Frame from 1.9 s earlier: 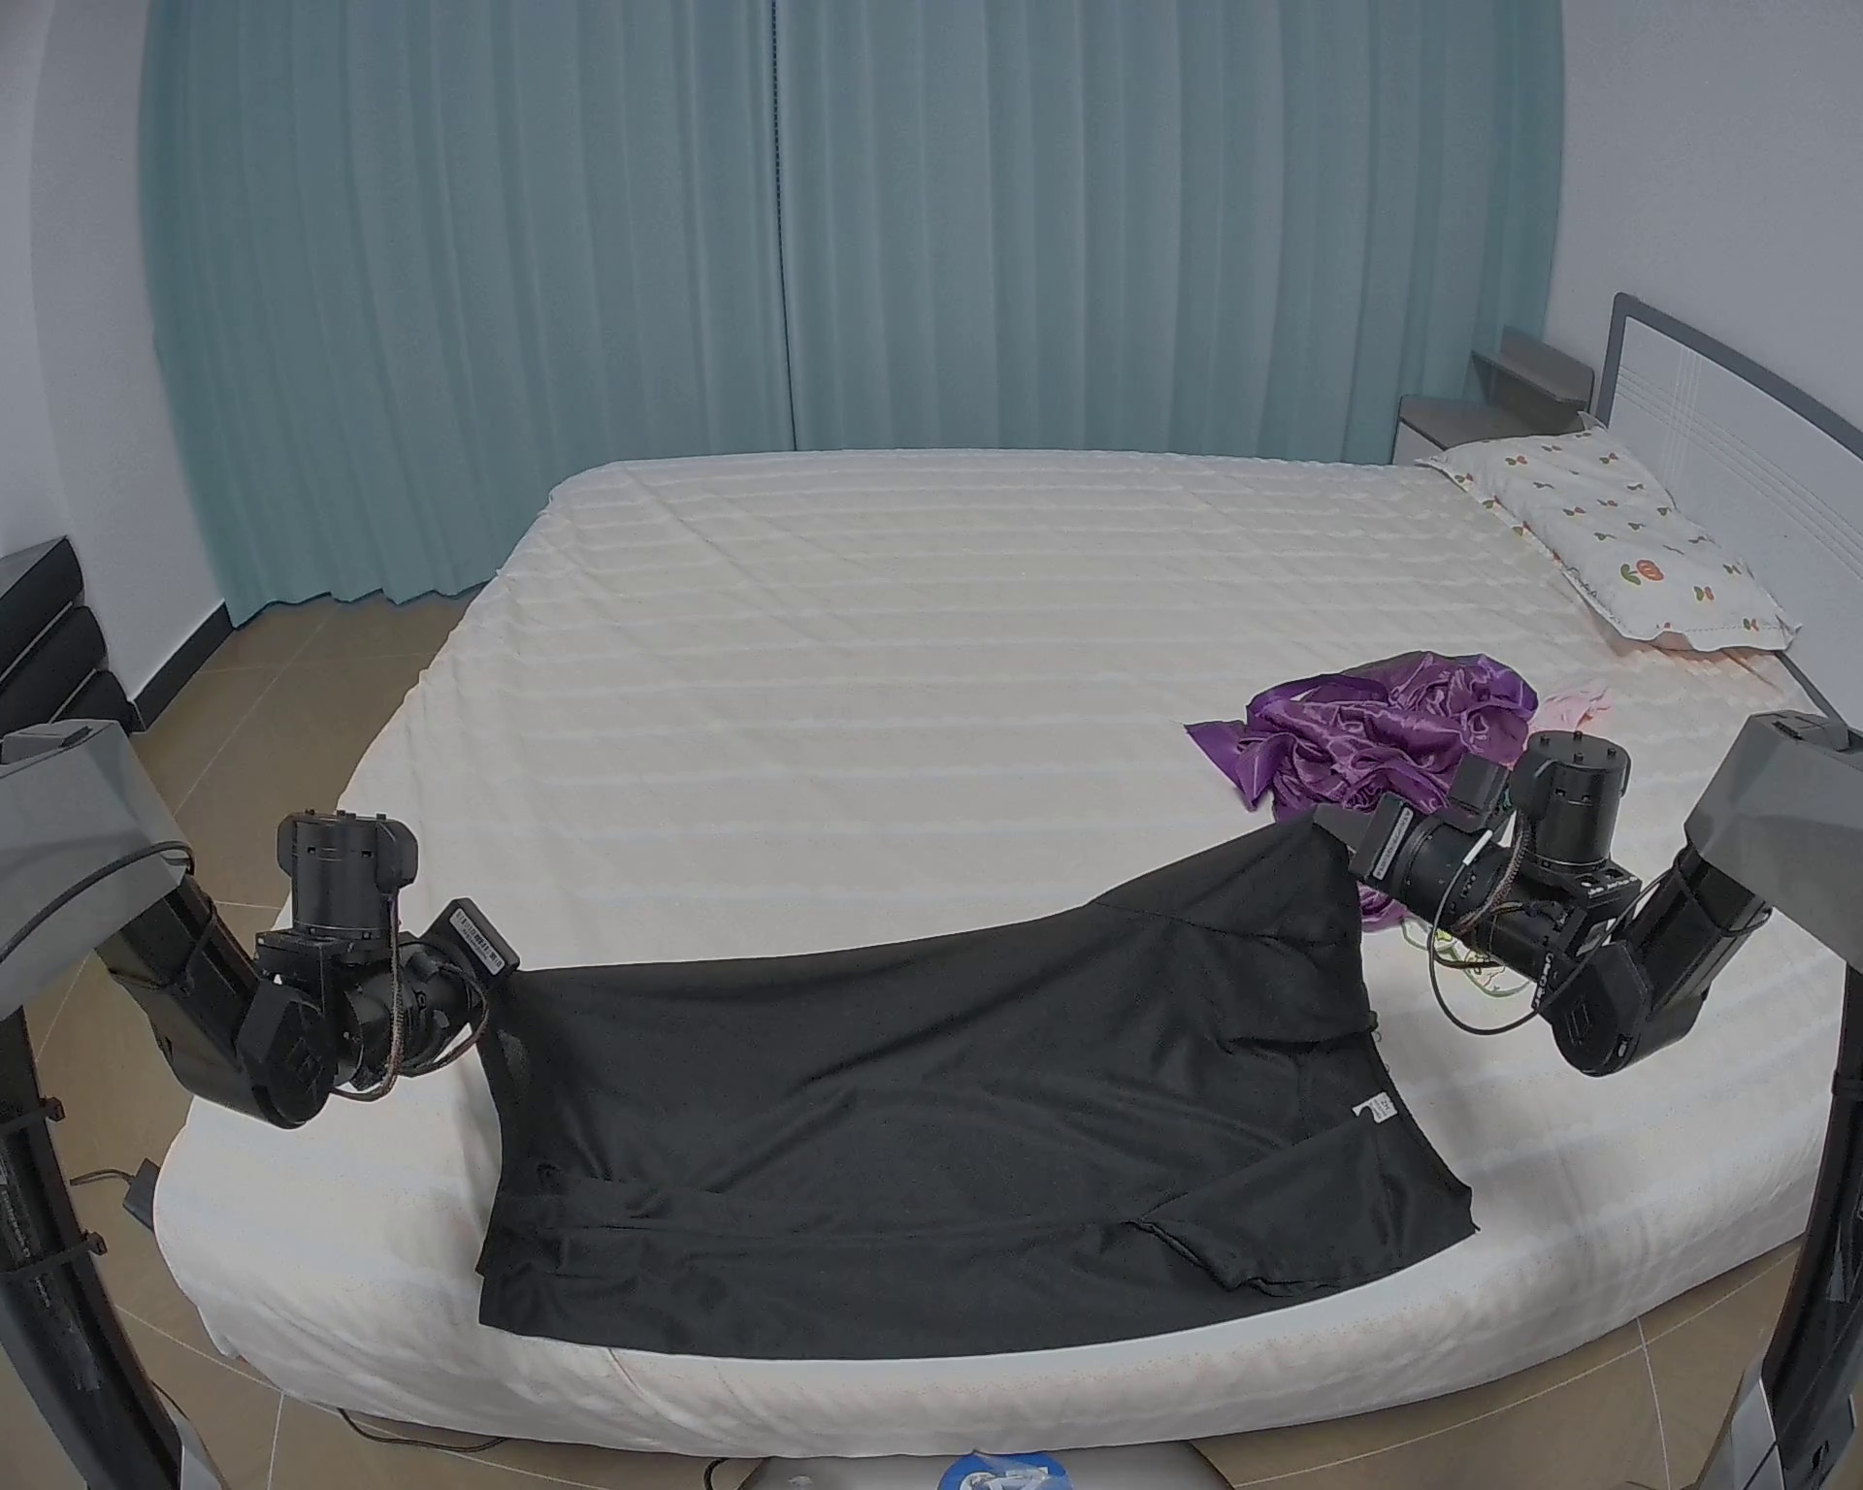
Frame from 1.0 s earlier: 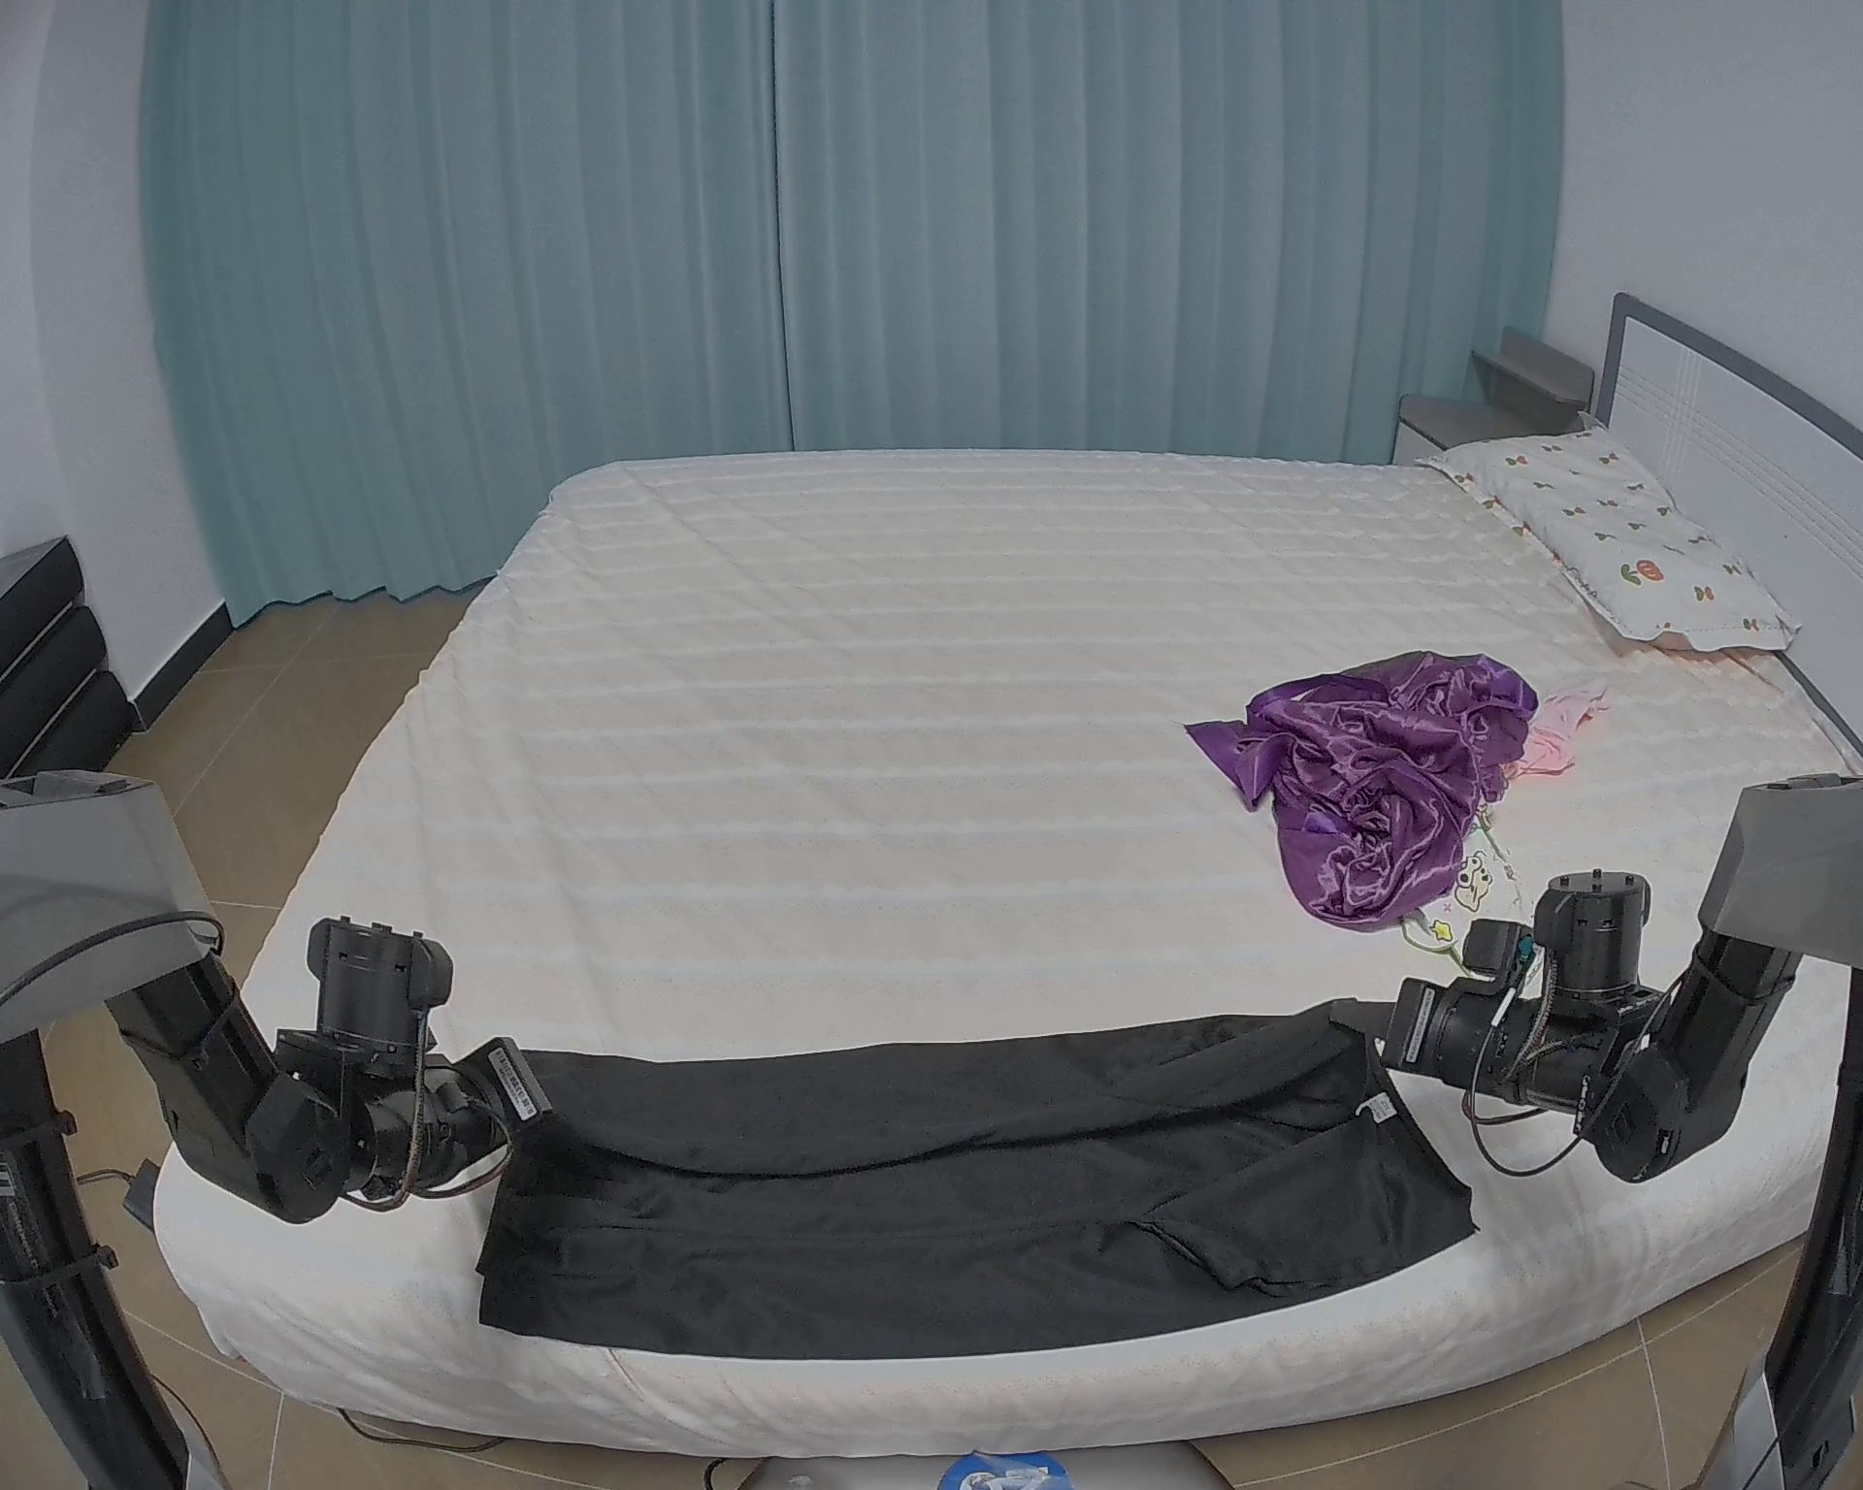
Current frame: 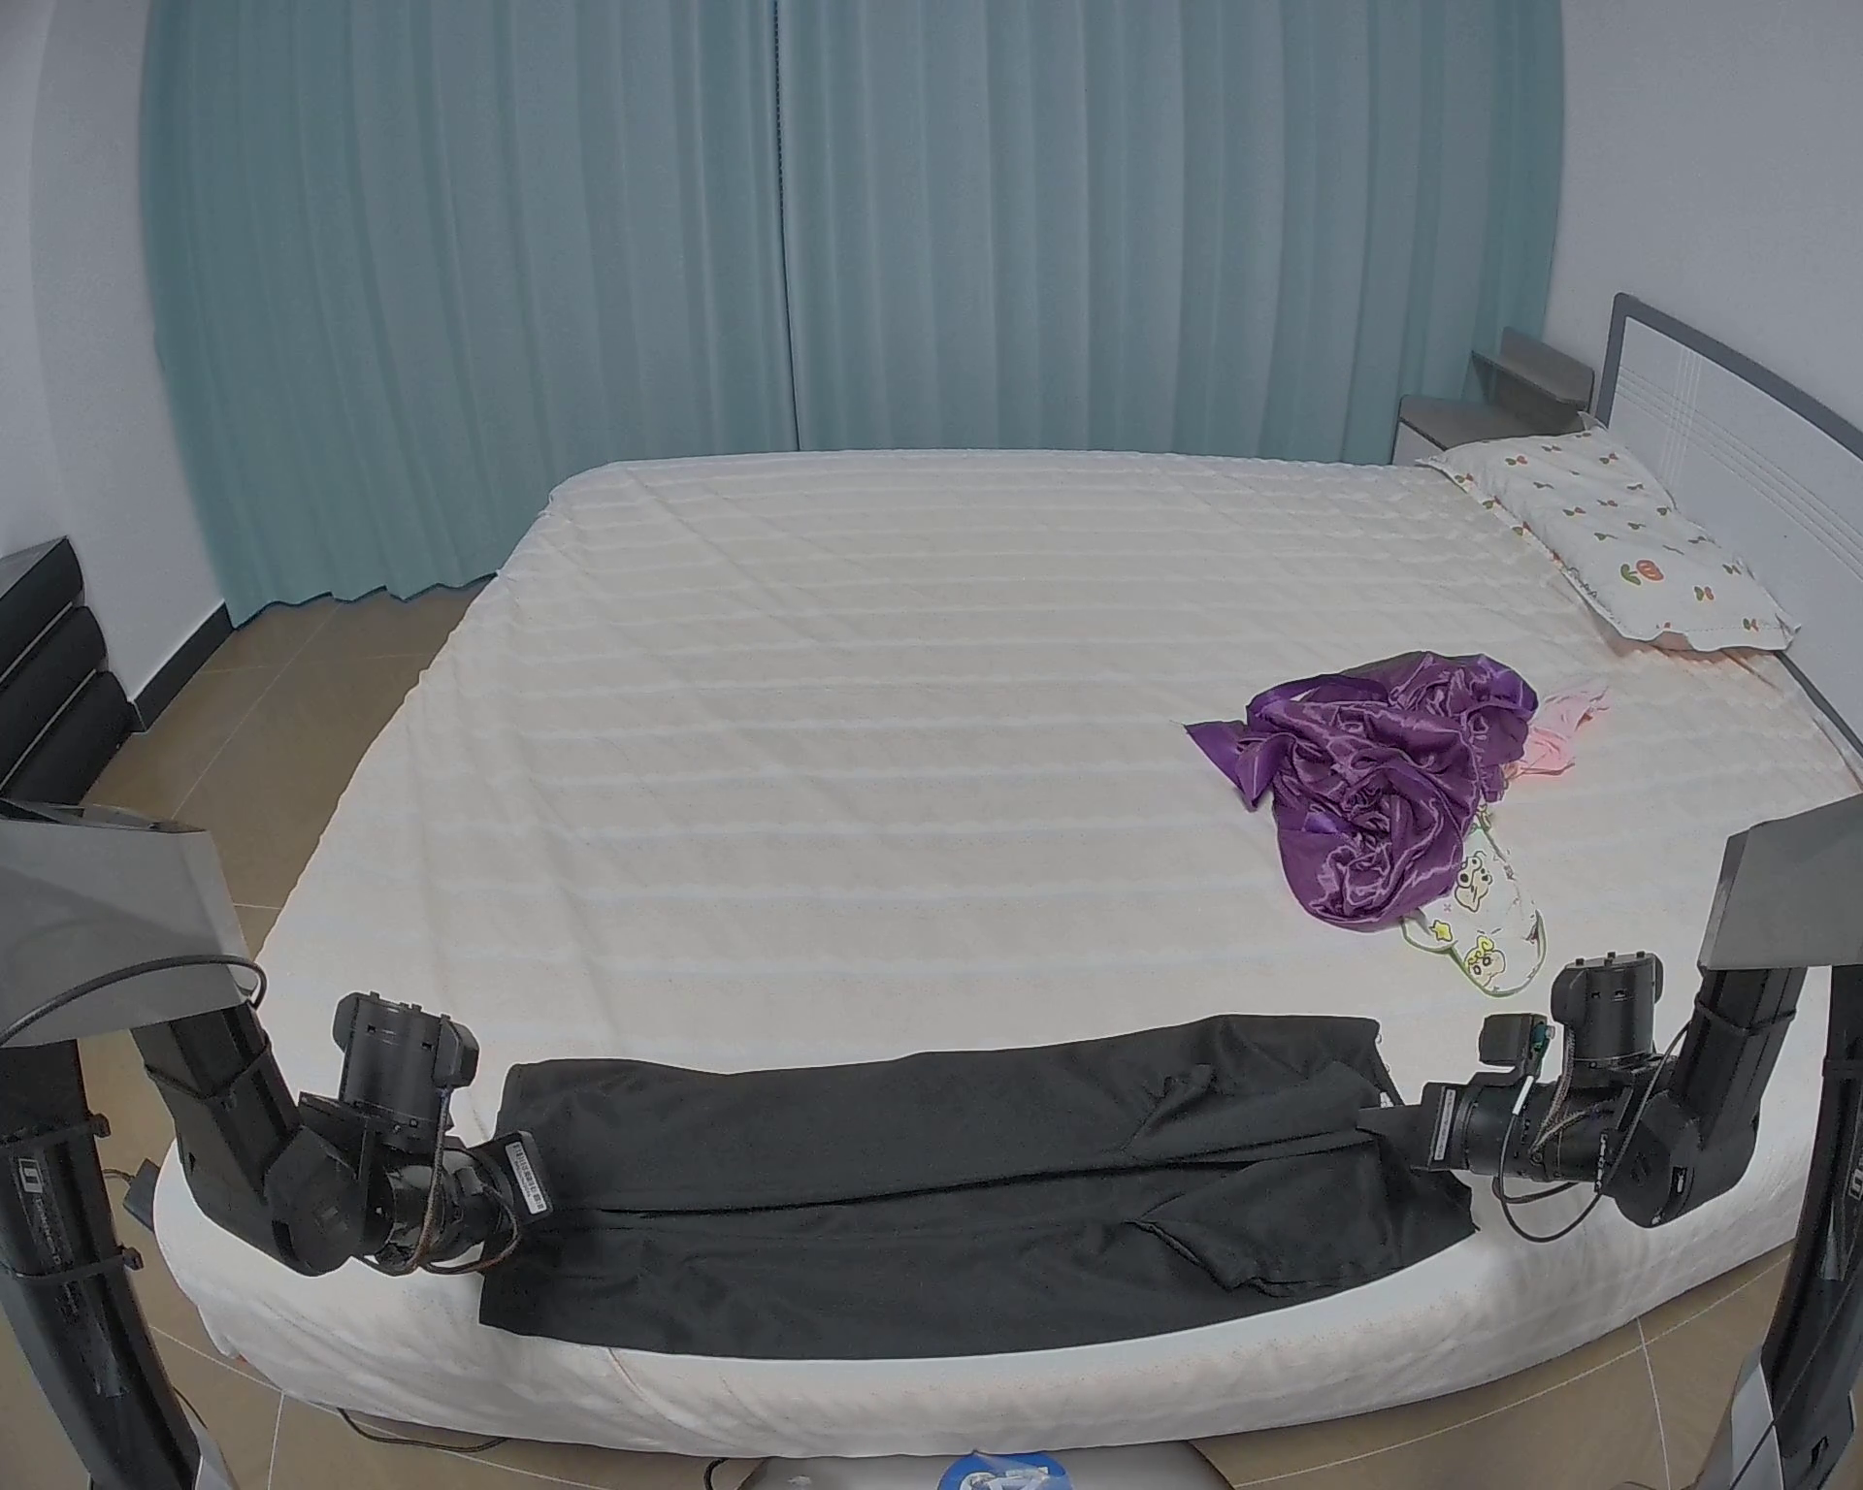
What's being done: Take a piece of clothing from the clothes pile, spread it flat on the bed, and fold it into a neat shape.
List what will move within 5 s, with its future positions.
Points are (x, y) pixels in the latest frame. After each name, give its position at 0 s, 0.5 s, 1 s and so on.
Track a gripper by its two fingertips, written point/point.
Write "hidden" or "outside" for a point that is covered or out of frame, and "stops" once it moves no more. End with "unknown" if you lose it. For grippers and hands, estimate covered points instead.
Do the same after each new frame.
robot's left gripper: (526, 1198)/(532, 1195) (476, 1228)/(593, 1190) (418, 1204)/(527, 1154) (464, 1163)/(577, 1141) (499, 1195)/(612, 1178) (549, 1196)/(558, 1195) (544, 1190)/(554, 1189) (524, 1173)/(534, 1172) (523, 1165)/(534, 1164) (500, 1179)/(619, 1168) (528, 1189)/(621, 1181)
robot's right gripper: (1364, 1112)/(1369, 1112) (1317, 1109)/(1394, 1113) (1379, 1076)/(1443, 1113) (1395, 1103)/(1453, 1161) (1391, 1113)/(1449, 1170) stops

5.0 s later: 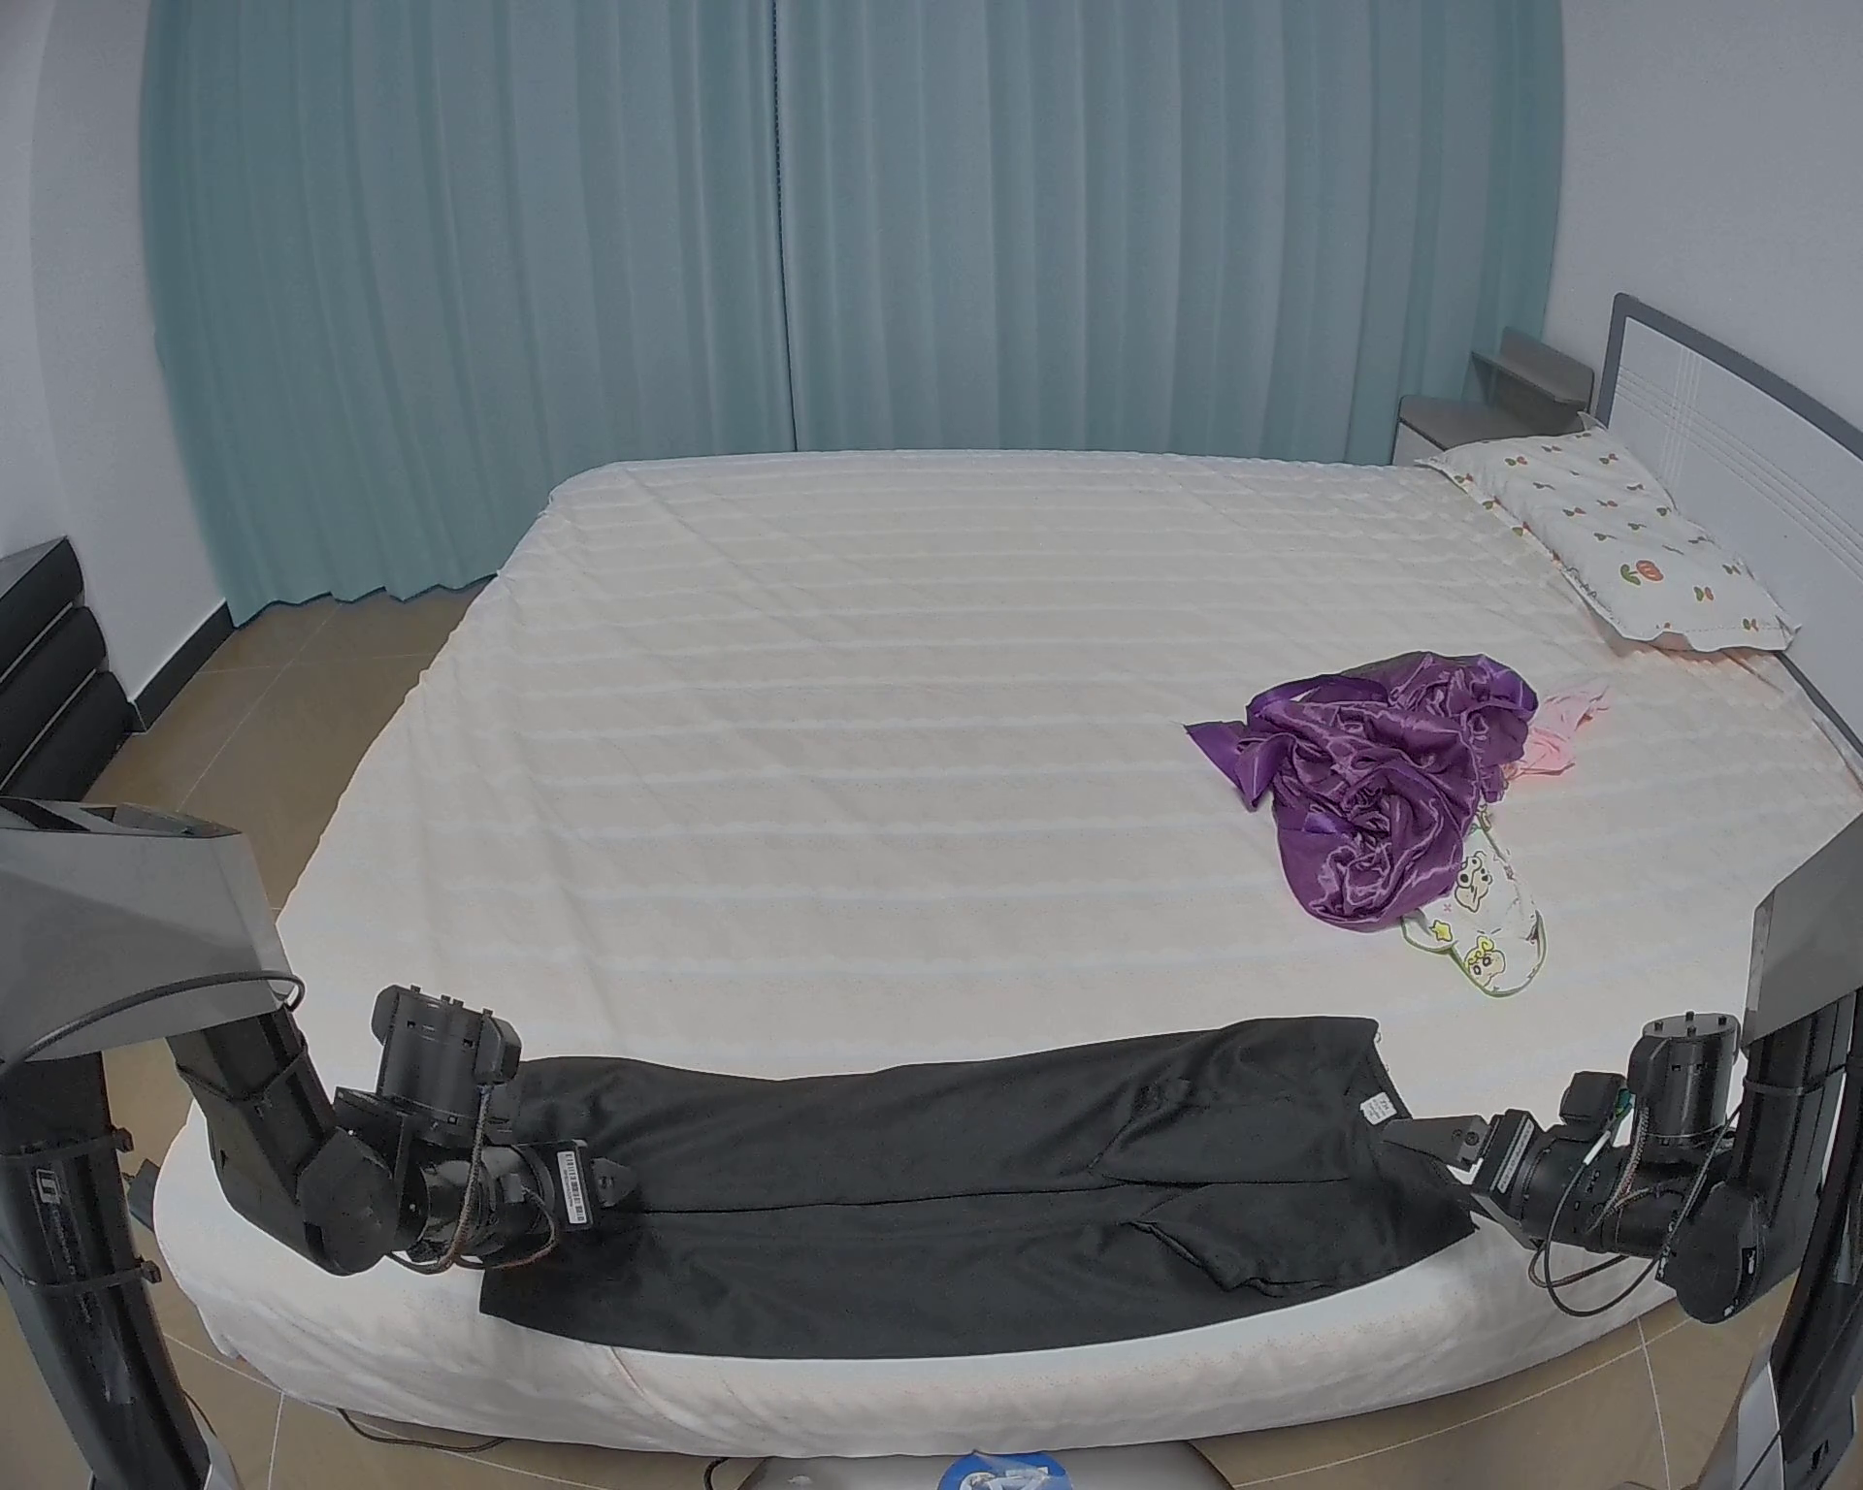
black garment: (964, 1190) (969, 1190) (972, 1174) (975, 1144) (982, 1134) (983, 1133) (941, 1135) (863, 1135) (779, 1133) (741, 1138) (735, 1148)
robot's left gripper: (528, 1189)/(621, 1181) (570, 1193)/(578, 1193) (576, 1171)/(583, 1170) (592, 1124)/(599, 1122) (617, 1113)/(624, 1111) (650, 1113)/(657, 1112) (684, 1101)/(692, 1099) (736, 1083)/(745, 1081) (786, 1055)/(794, 1053) (830, 1051)/(850, 1041) (803, 1070)/(927, 983)

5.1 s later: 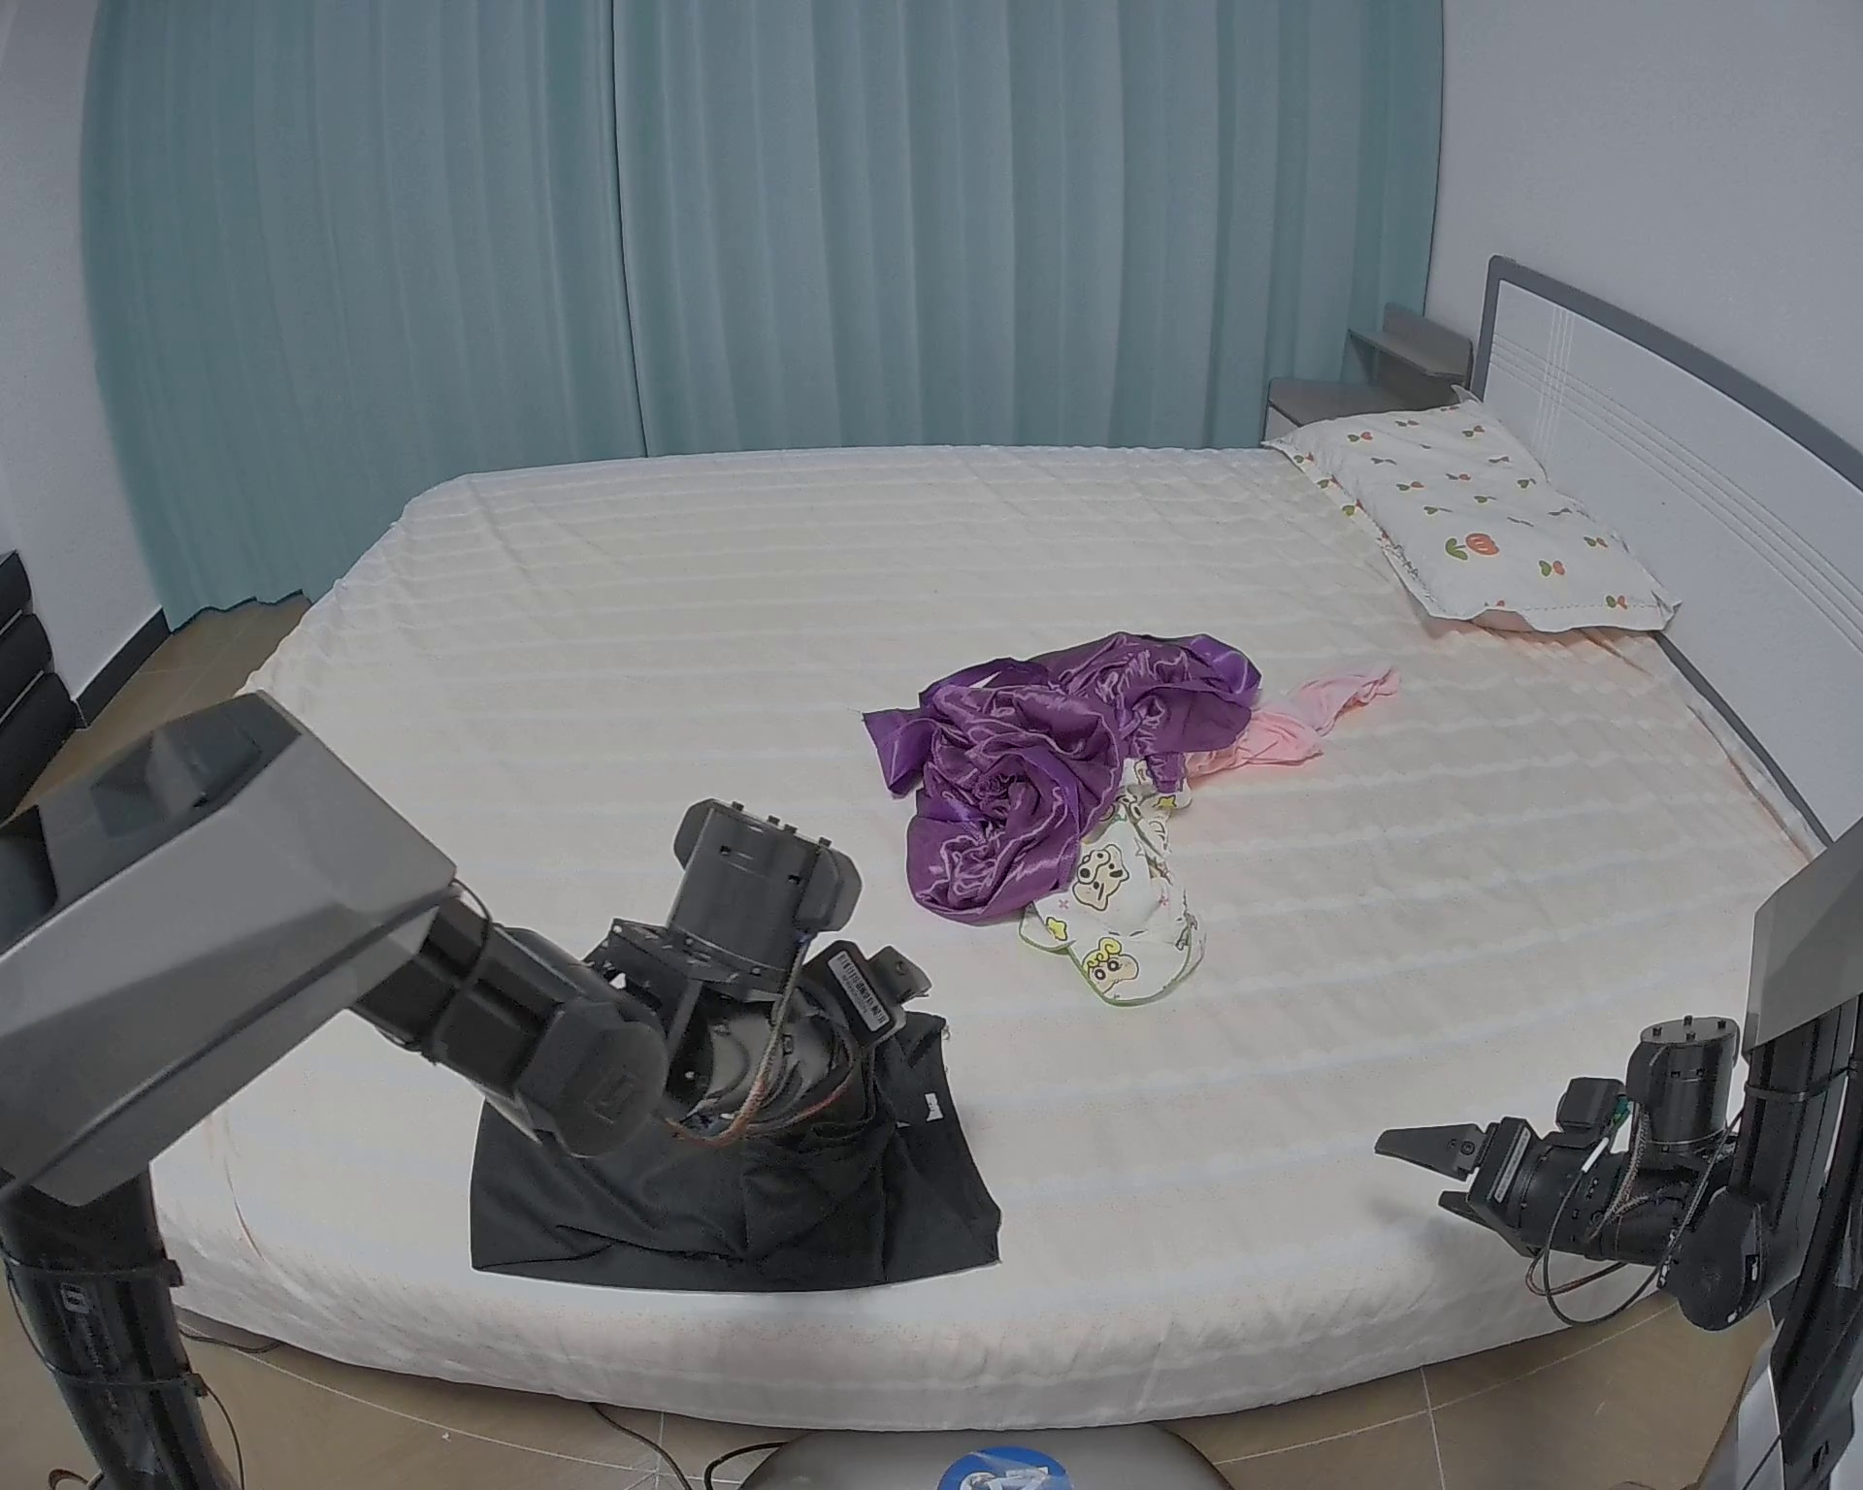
black garment: (733, 1150) (740, 1122) (742, 1103) (830, 1109) (958, 1111) (993, 1121) stops
robot's left gripper: (781, 1077)/(904, 987) (611, 1103)/(702, 993) (567, 1087)/(639, 968) (525, 1063)/(584, 941) (525, 1073)/(584, 953) (535, 1088)/(590, 965) (540, 1099)/(594, 977) (540, 1104)/(595, 983) stops
robot's right gripper: (1383, 1136)/(1444, 1192) (1289, 1089)/(1375, 1132) (1159, 1075)/(1262, 1094) (1097, 1031)/(1211, 1040) (1062, 1040)/(1186, 1022) (1037, 1092)/(1162, 1042) (1088, 1104)/(1115, 1091) (1181, 1110)/(1188, 1107) (1258, 1178)/(1273, 1171) (1229, 1103)/(1339, 1079) (1163, 998)/(1268, 1008)

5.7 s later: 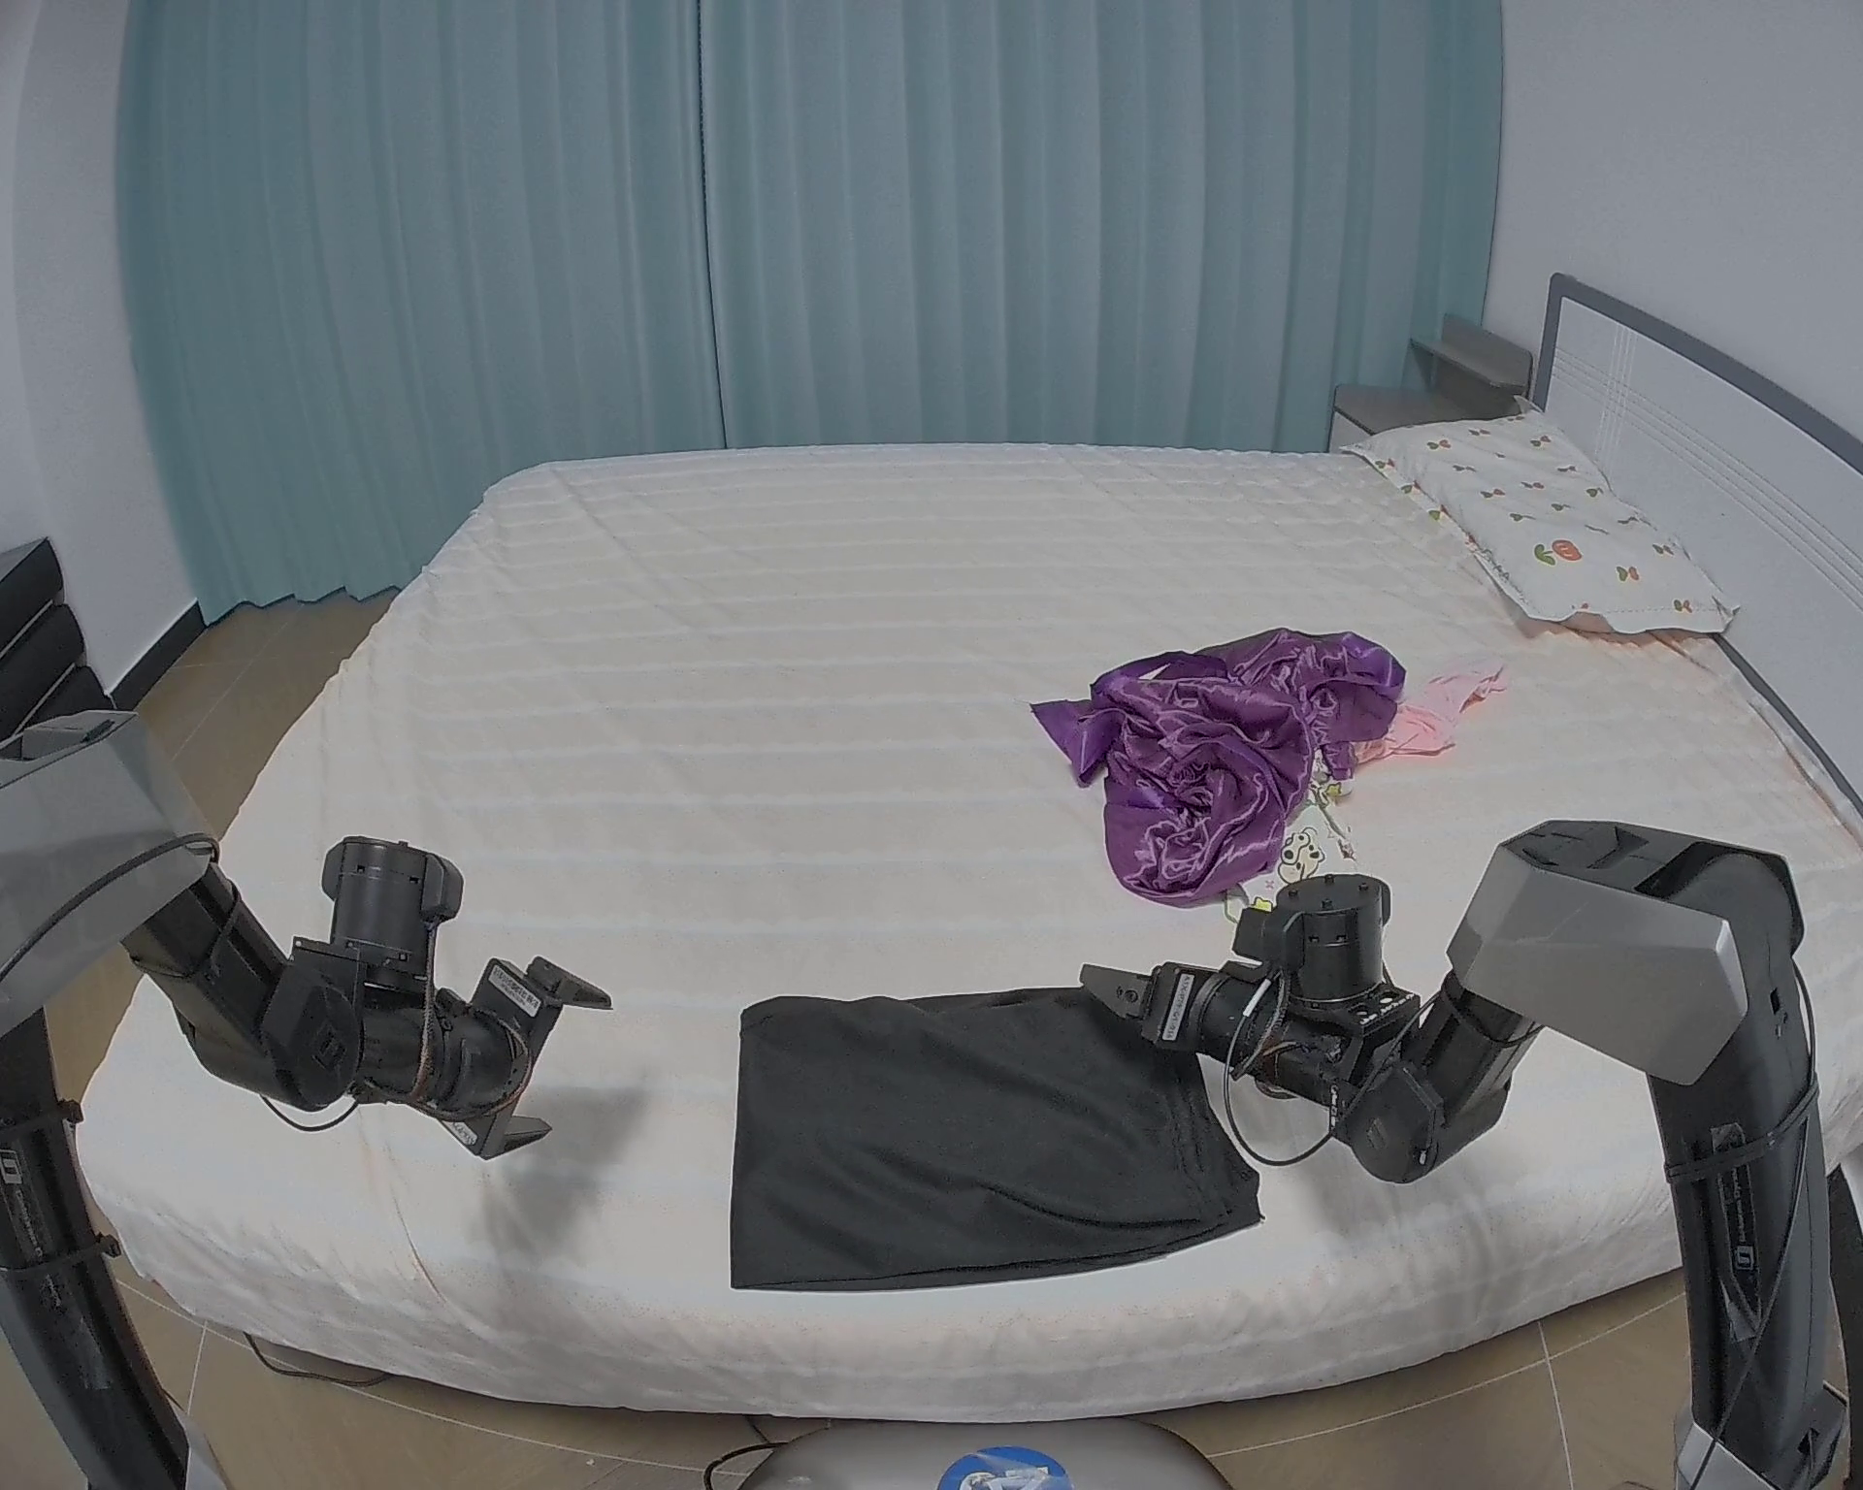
black garment: (978, 1138) (980, 1165) (981, 1180) (981, 1176) (987, 1176) (984, 1178) (984, 1179) (1001, 1180) (1058, 1187) stops
robot's right gripper: (1093, 961)/(1194, 979) (1073, 991)/(1177, 1006) (1131, 1004)/(1137, 1004) (1181, 990)/(1186, 991) (1196, 990)/(1209, 993) (1176, 1012)/(1275, 1033) (1197, 1140)/(1299, 1142) (1180, 1181)/(1284, 1176) (1204, 1227)/(1310, 1214) (1256, 1259)/(1321, 1248) (1310, 1269)/(1316, 1268)

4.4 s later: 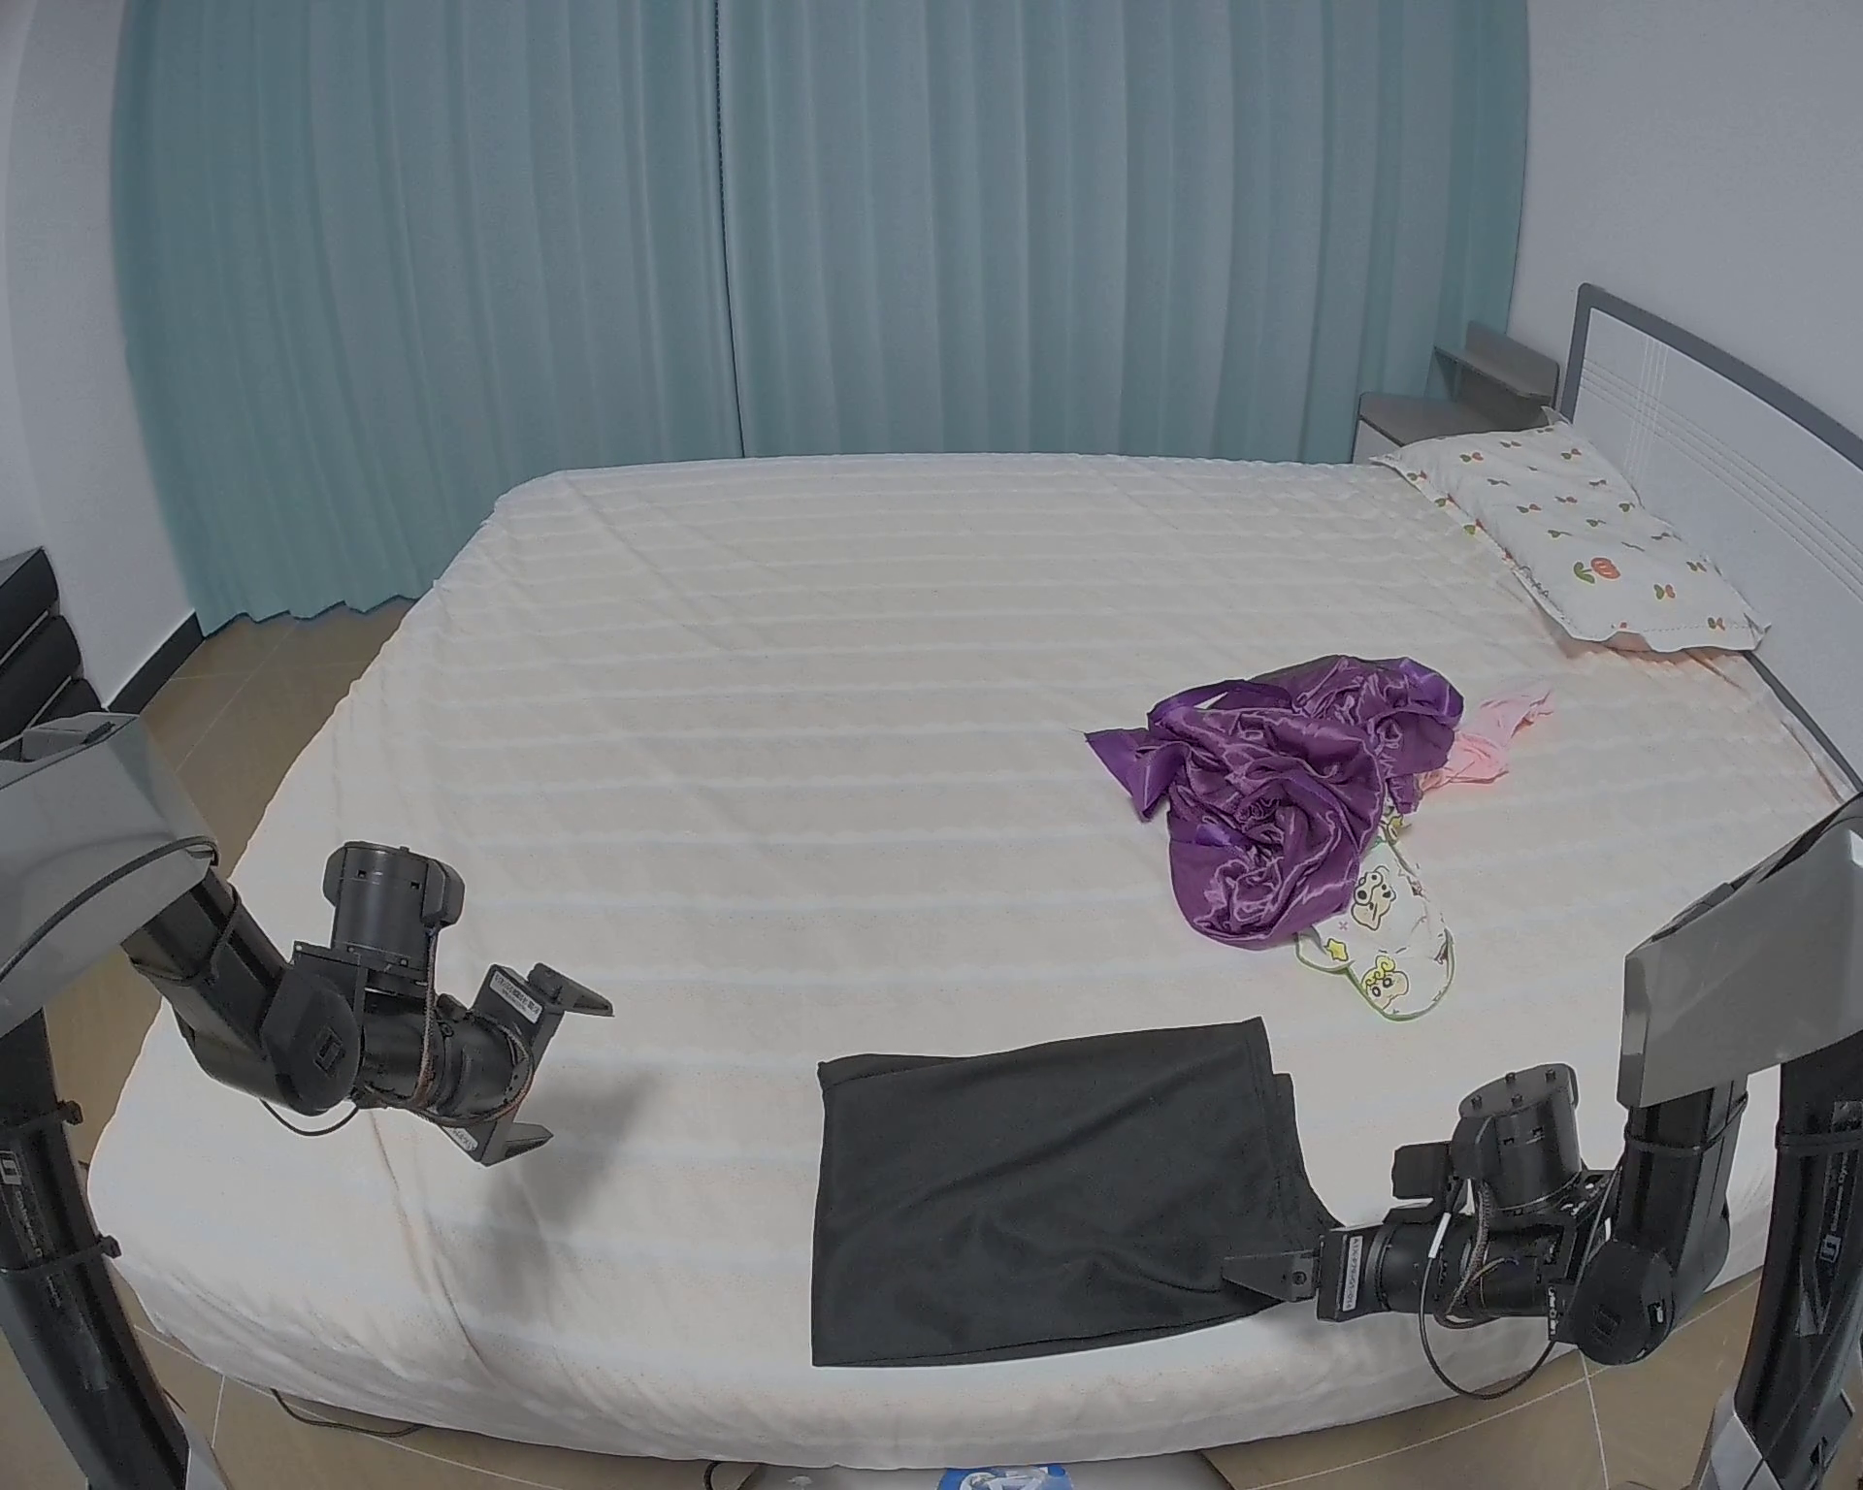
black garment: (1062, 1196) (1062, 1196) (1071, 1199) (1071, 1199) (1071, 1199) (1071, 1199) (1071, 1199) (1077, 1184) (1096, 1173) (1115, 1161) (1103, 1134)
robot's left gripper: (549, 1128)/(606, 1009) (549, 1129)/(606, 1009) (550, 1129)/(607, 1010) (549, 1129)/(607, 1011) (548, 1129)/(605, 1010) (548, 1129)/(606, 1010) (548, 1135)/(610, 1019) (562, 1156)/(633, 1046) (614, 1172)/(701, 1070) (637, 1192)/(728, 1092) (635, 1179)/(728, 1080)
robot's right gripper: (1238, 1257)/(1334, 1242) (1301, 1261)/(1306, 1260) (1320, 1277)/(1334, 1274) (1286, 1140)/(1377, 1139) (1215, 1022)/(1304, 1047) (1239, 1030)/(1244, 1032) (1214, 995)/(1298, 1029) (1297, 1012)/(1369, 1075) (1302, 1055)/(1372, 1120) stops

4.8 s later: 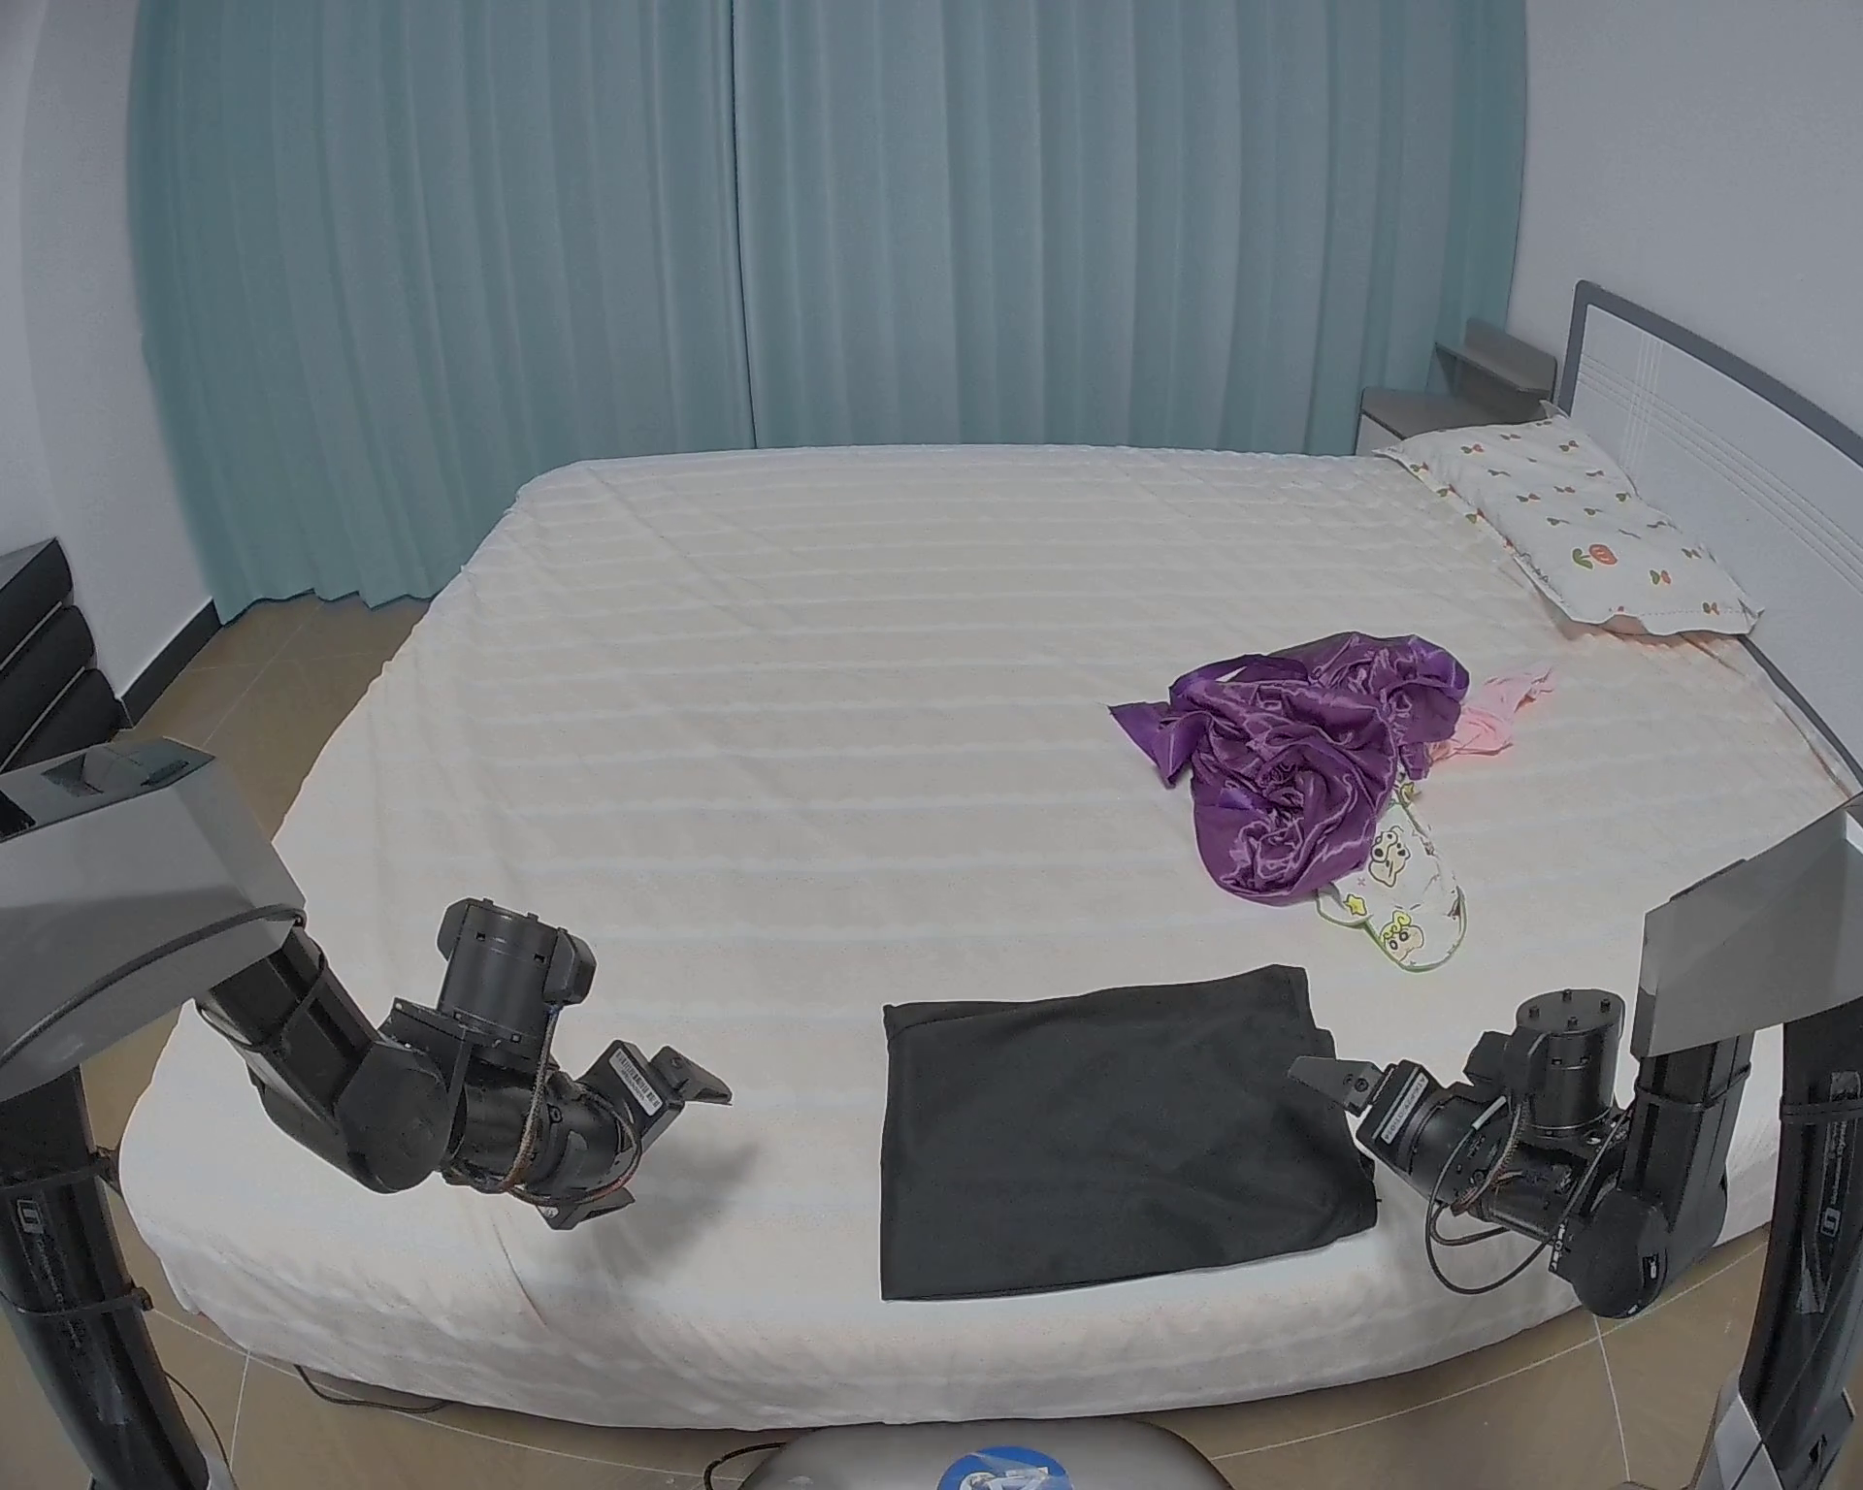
black garment: (1115, 1138) (1085, 1127) (1028, 1123) (1017, 1129) (1006, 1135) (998, 1138) (996, 1138) (983, 1142) (963, 1147) (949, 1147) (965, 1163)
robot's left gripper: (632, 1191)/(725, 1093) (661, 1166)/(757, 1068) (699, 1138)/(817, 1074) (744, 1107)/(864, 1081) (800, 1131)/(873, 1114) (812, 1123)/(822, 1120) (782, 1106)/(792, 1102) (764, 1103)/(774, 1099) (734, 1106)/(744, 1102) (722, 1105)/(732, 1101) (689, 1145)/(779, 1110)

